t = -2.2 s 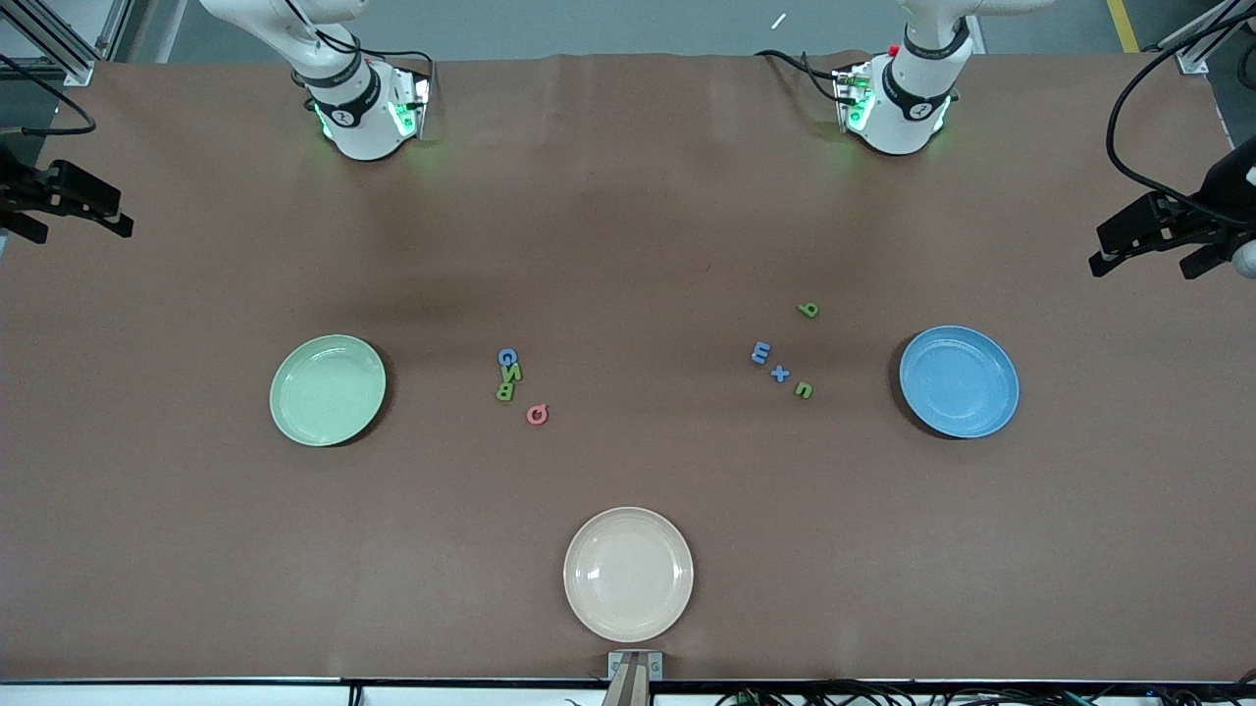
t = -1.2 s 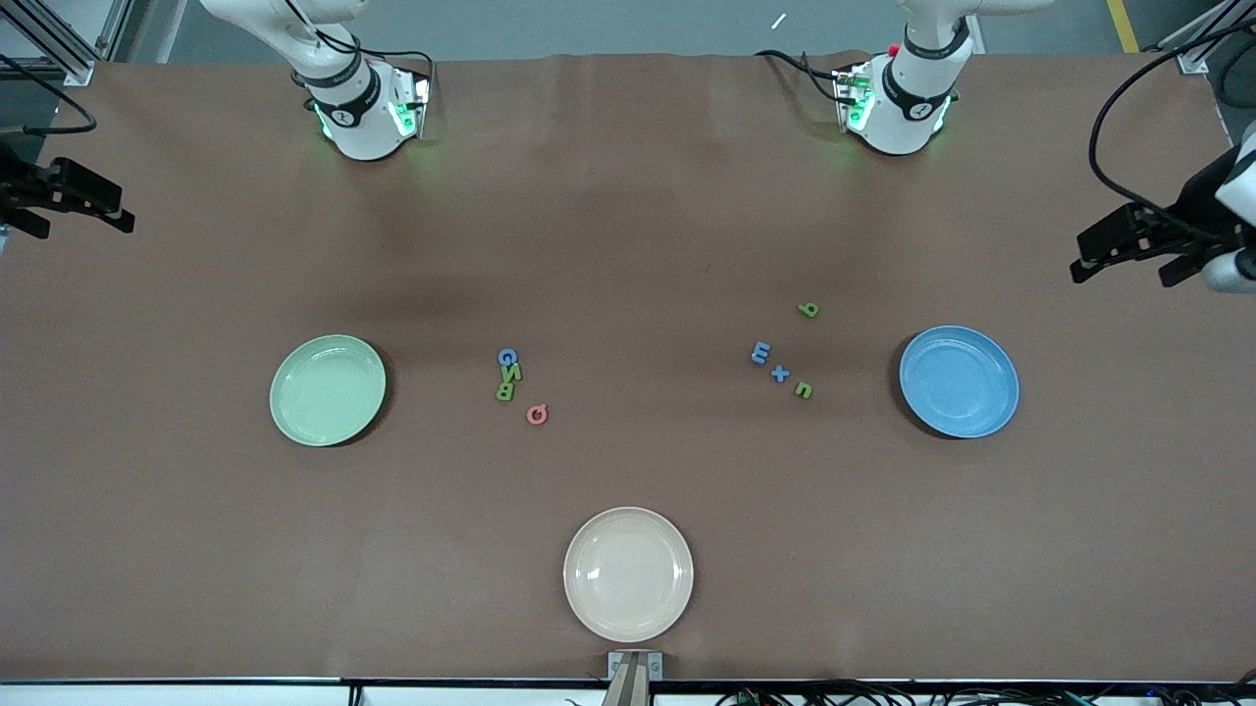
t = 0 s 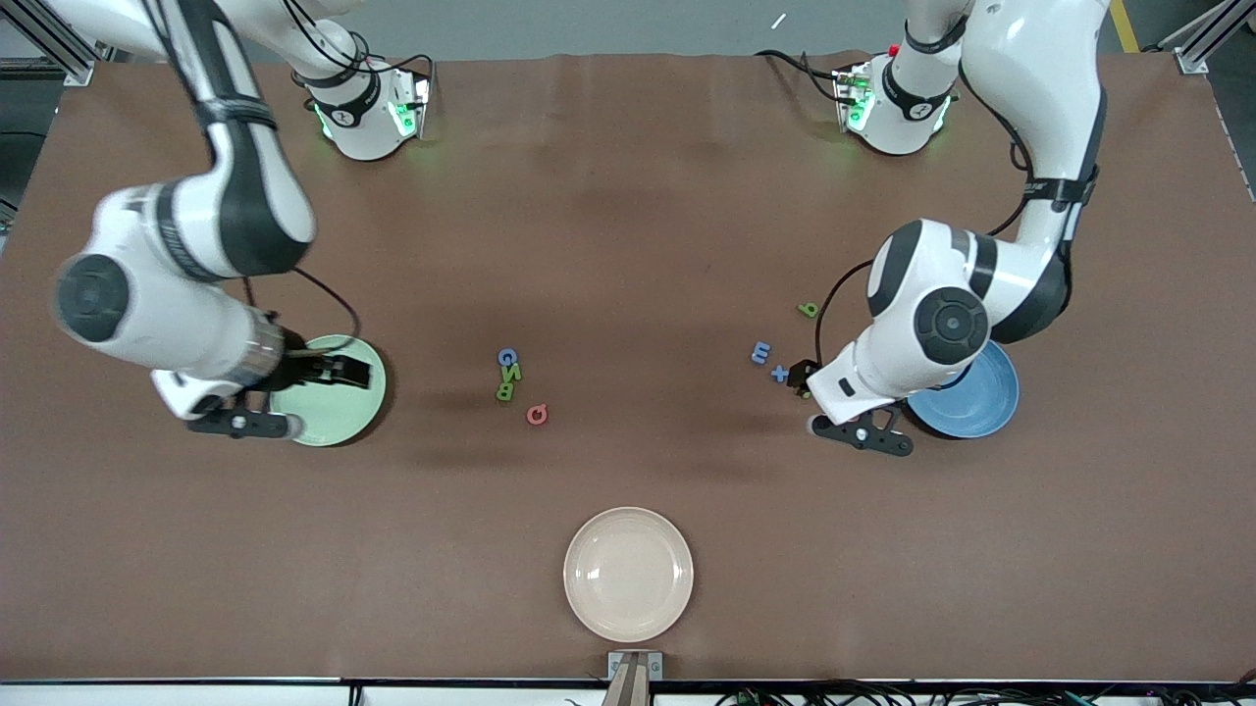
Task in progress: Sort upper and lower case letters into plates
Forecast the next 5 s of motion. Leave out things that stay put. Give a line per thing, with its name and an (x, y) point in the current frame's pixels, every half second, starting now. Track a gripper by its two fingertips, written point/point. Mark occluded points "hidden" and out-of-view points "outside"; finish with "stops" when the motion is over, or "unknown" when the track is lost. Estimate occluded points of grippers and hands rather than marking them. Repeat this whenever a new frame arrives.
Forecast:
robot's left gripper: (800, 391)/(857, 405) (787, 396)/(838, 412) (791, 390)/(834, 404) (794, 390)/(828, 401) (789, 387)/(819, 398) (791, 388)/(815, 396) (794, 393)/(808, 397) (793, 400)/(808, 404) (853, 395)/(868, 397) (921, 381)/(936, 383) (942, 366)/(957, 368)
robot's right gripper: (312, 380)/(371, 383) (449, 398)/(501, 409) (488, 403)/(534, 421) (504, 401)/(543, 429) (520, 399)/(555, 427) (525, 406)/(555, 429) (533, 414)/(548, 425) (529, 424)/(544, 436) (477, 431)/(493, 442) (366, 416)/(385, 423) (349, 396)/(367, 401)

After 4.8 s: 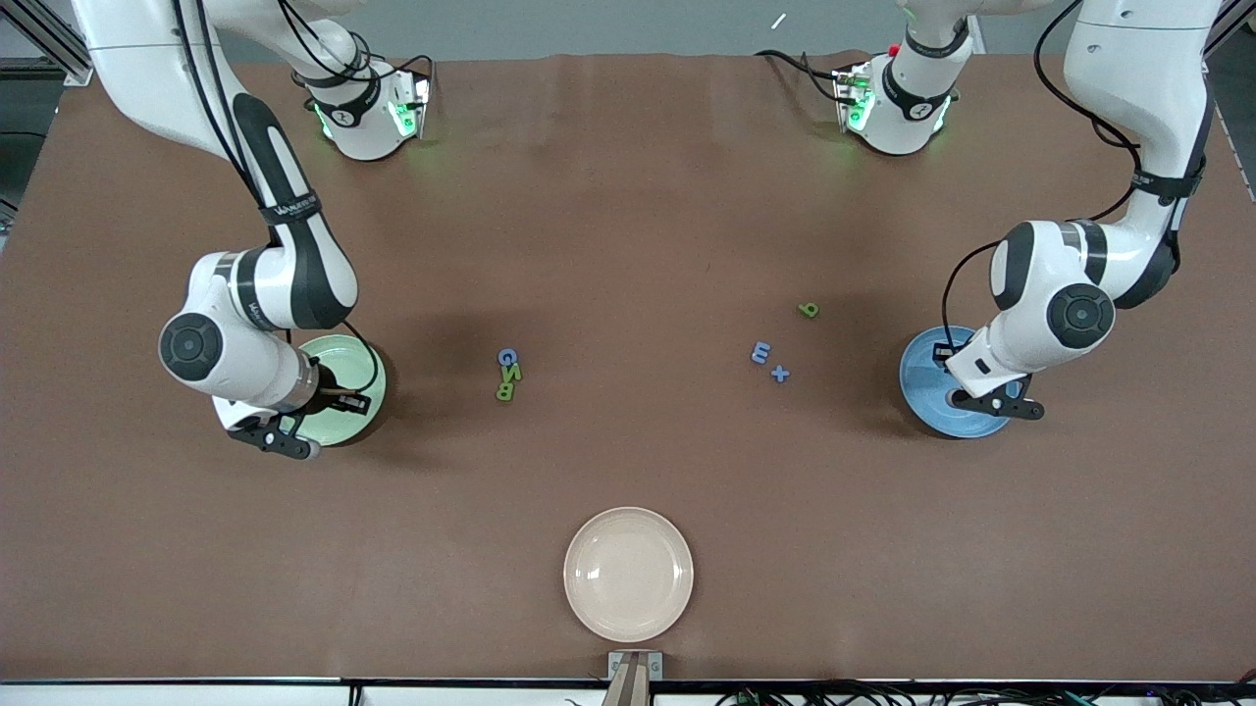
robot's left gripper: (947, 369)/(962, 371) (934, 361)/(949, 364) (931, 358)/(945, 361) (929, 357)/(944, 360) (923, 357)/(952, 362) (923, 359)/(976, 369) (917, 342)/(973, 354) (854, 337)/(911, 337) (827, 342)/(875, 317) (814, 347)/(851, 311) (808, 345)/(836, 308)
robot's right gripper: (347, 402)/(365, 408) (348, 390)/(365, 395) (344, 389)/(361, 393) (346, 385)/(363, 390) (345, 383)/(365, 389) (301, 374)/(347, 384) (287, 370)/(337, 384) (384, 371)/(434, 387) (454, 383)/(502, 399) (479, 392)/(522, 404) (493, 393)/(521, 401)

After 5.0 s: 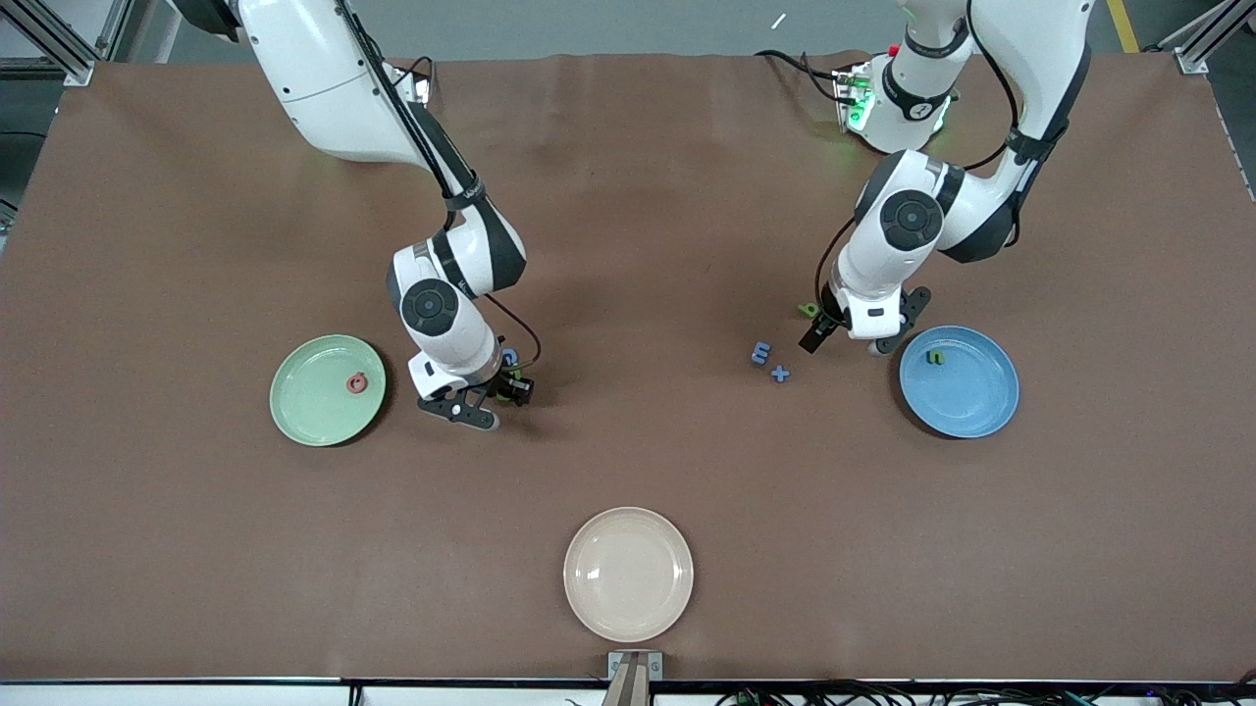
green lowercase letter b: (807, 310) hidden hidden hidden hidden hidden hidden hidden hidden hidden (971, 361)
robot's left gripper: (808, 344)/(836, 307) (794, 338)/(822, 302) (789, 330)/(814, 299) (792, 325)/(810, 303) (793, 324)/(807, 308) (795, 322)/(804, 312) (795, 336)/(804, 326) (831, 337)/(844, 328) (908, 346)/(924, 341) (961, 347)/(977, 344) (962, 364)/(977, 362)
robot's right gripper: (493, 393)/(521, 401) (498, 395)/(513, 399) (499, 395)/(512, 399) (464, 396)/(478, 401) (368, 398)/(383, 401) (320, 381)/(335, 383) (319, 374)/(333, 375) (323, 371)/(337, 373) (325, 372)/(339, 373) (307, 367)/(350, 372) (293, 368)/(341, 374)

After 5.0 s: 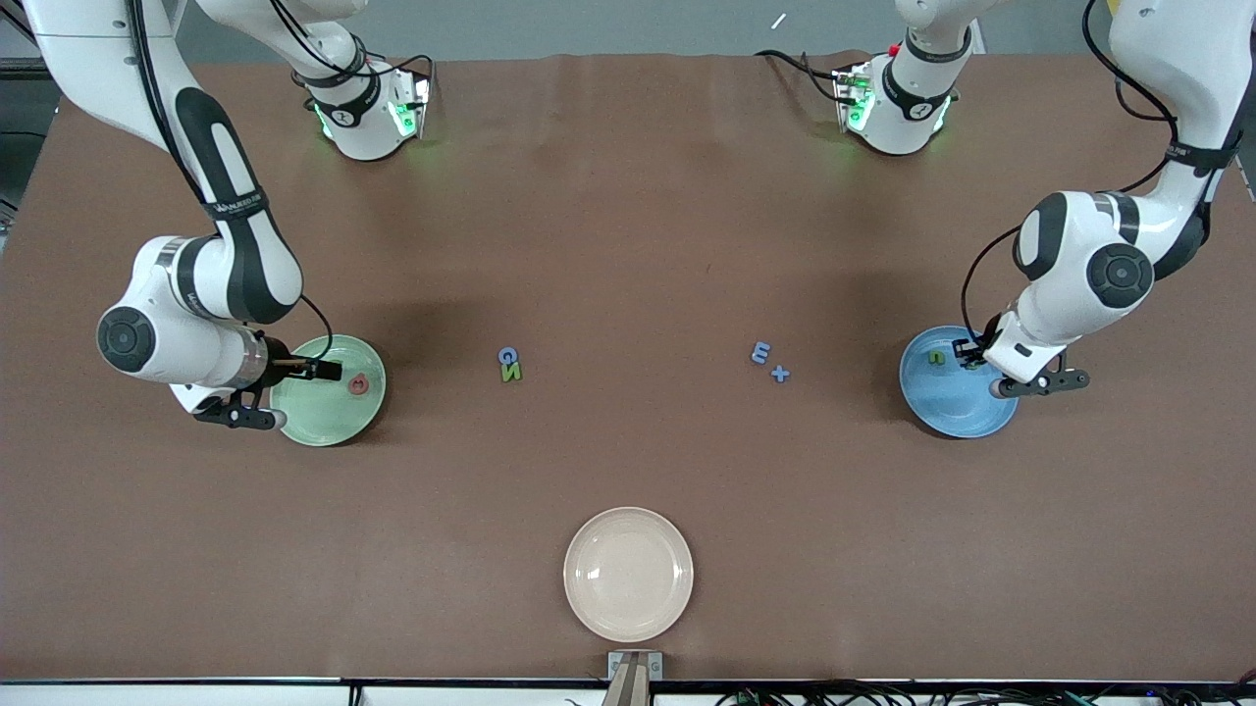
robot's left gripper: (963, 363)/(978, 361) (964, 366)/(980, 365) (962, 366)/(977, 365) (964, 366)/(987, 364) (946, 373)/(998, 370) (894, 376)/(948, 367) (802, 387)/(847, 361) (757, 391)/(795, 358) stops
robot's right gripper: (290, 368)/(339, 374) (373, 362)/(422, 374) (437, 374)/(488, 378) (472, 376)/(522, 377) (489, 372)/(539, 370) (493, 376)/(537, 375) (498, 379)/(533, 377) (503, 379)/(529, 377) (506, 377)/(523, 376) (443, 390)/(461, 388) (342, 397)/(360, 393)

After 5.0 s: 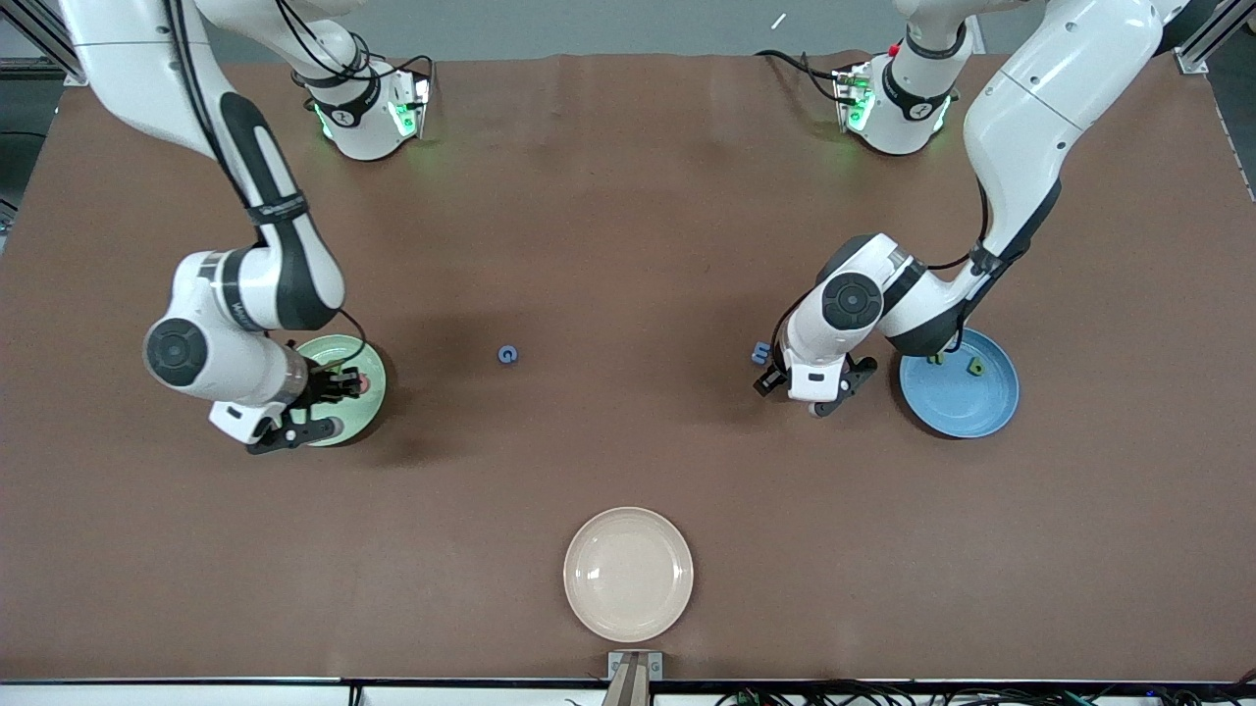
robot's left gripper: (765, 386)/(791, 362) (766, 383)/(789, 362) (768, 382)/(788, 365) (772, 379)/(782, 371) (782, 391)/(793, 382) (854, 394)/(867, 387) (924, 391)/(939, 389) (932, 395)/(946, 394) (935, 400)/(950, 398) (935, 400)/(950, 399) (928, 404)/(964, 402)
robot's right gripper: (338, 398)/(356, 393) (295, 403)/(312, 397) (308, 410)/(325, 405) (313, 413)/(330, 408) (305, 414)/(340, 403) (297, 388)/(345, 373) (348, 361)/(399, 362) (414, 346)/(464, 361) (470, 350)/(516, 367) (490, 350)/(534, 367) (490, 347)/(531, 363)

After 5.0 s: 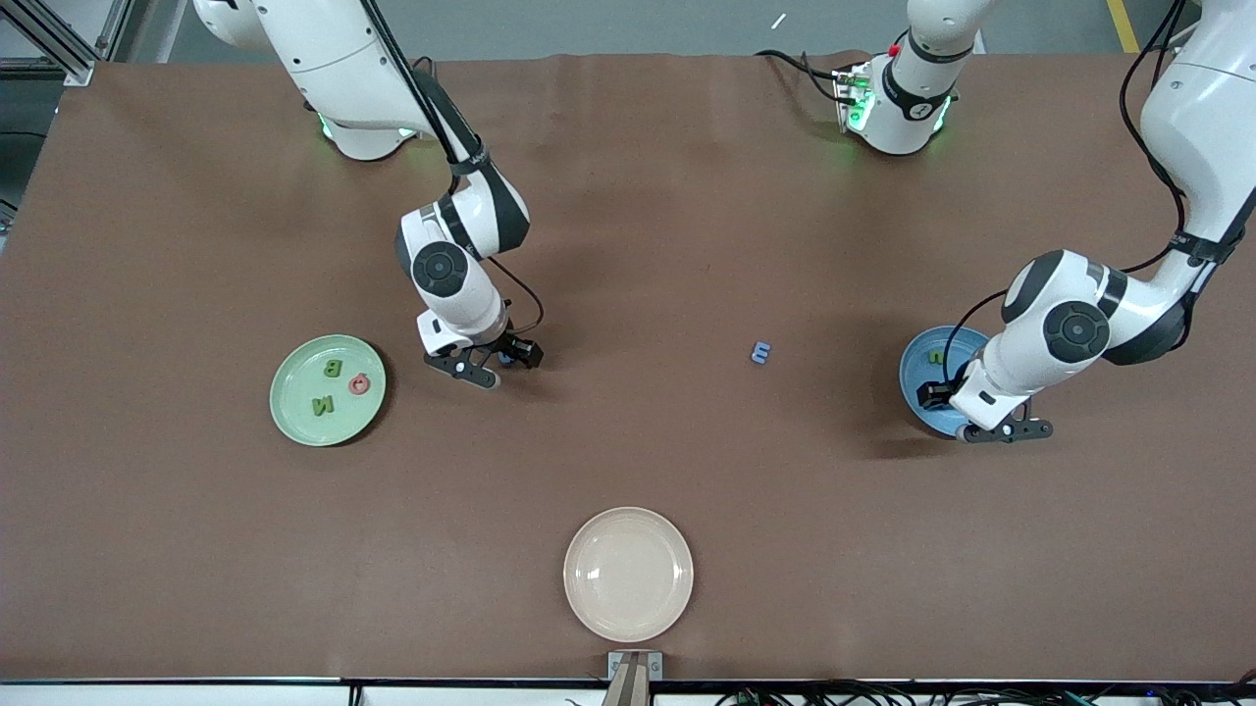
blue letter G: (508, 355) (508, 355) hidden hidden hidden hidden hidden hidden hidden hidden (336, 384)
robot's left gripper: (927, 405)/(965, 402) (897, 402)/(951, 398) (821, 391)/(869, 372) (783, 387)/(810, 345) (761, 378)/(781, 334) (755, 375)/(772, 339) (753, 373)/(770, 339) (754, 373)/(768, 343) (754, 367)/(763, 348) (761, 382)/(771, 364) (827, 399)/(844, 386)
robot's right gripper: (490, 347)/(531, 363) (493, 350)/(527, 363) (502, 355)/(519, 361) (493, 358)/(510, 365) (411, 374)/(430, 379) (345, 374)/(364, 377) (319, 379)/(338, 381) (323, 384)/(341, 387) (327, 384)/(345, 386) (327, 383)/(347, 386) (299, 371)/(349, 376)

